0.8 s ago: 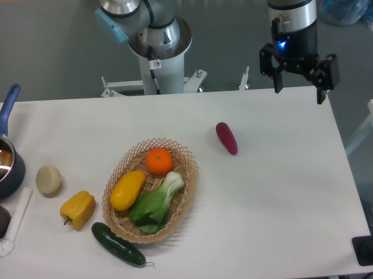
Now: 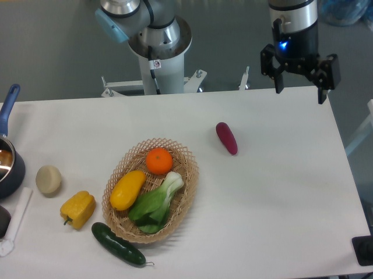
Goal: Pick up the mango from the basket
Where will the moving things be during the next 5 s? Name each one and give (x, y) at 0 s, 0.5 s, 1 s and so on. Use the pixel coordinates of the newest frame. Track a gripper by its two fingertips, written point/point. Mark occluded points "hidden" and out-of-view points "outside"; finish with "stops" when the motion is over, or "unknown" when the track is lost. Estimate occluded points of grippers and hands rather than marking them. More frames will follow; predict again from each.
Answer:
yellow mango: (128, 190) (126, 183) (124, 177) (122, 170) stops
gripper: (325, 97)/(284, 89) (307, 102)/(266, 97) (264, 127)/(221, 123) (211, 154)/(175, 146) (176, 172)/(147, 158) (158, 180)/(133, 163) (155, 176)/(133, 157) (145, 176)/(126, 155) stops

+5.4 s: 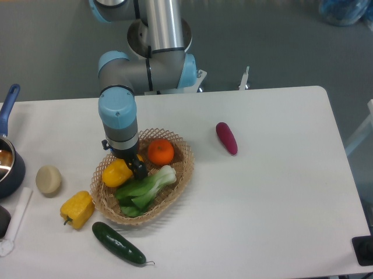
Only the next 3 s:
yellow mango: (122, 170) (123, 172) (123, 173) (123, 173) (159, 175) (217, 174) (252, 165)
gripper: (144, 178)/(126, 157) (143, 179)/(126, 160) (138, 175)/(130, 166) (137, 175)/(130, 168) (154, 179)/(144, 172) (235, 172)/(222, 168) (273, 159)/(259, 155)

